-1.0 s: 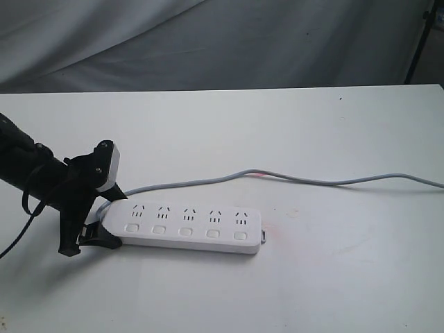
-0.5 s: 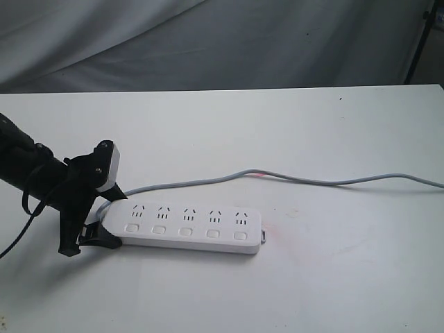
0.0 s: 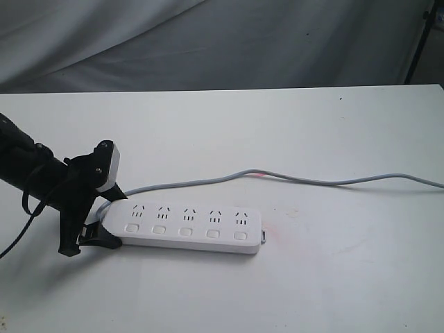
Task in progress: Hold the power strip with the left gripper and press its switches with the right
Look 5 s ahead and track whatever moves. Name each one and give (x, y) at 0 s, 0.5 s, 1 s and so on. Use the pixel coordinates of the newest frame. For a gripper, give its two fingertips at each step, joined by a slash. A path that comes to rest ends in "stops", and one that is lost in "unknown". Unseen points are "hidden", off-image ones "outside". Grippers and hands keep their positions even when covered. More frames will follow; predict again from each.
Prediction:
black two-finger gripper: (121, 243)/(127, 198) (121, 243)/(127, 198) (121, 235)/(124, 190) (120, 196)/(109, 148) (47, 139)/(76, 98) outside outside outside outside outside outside

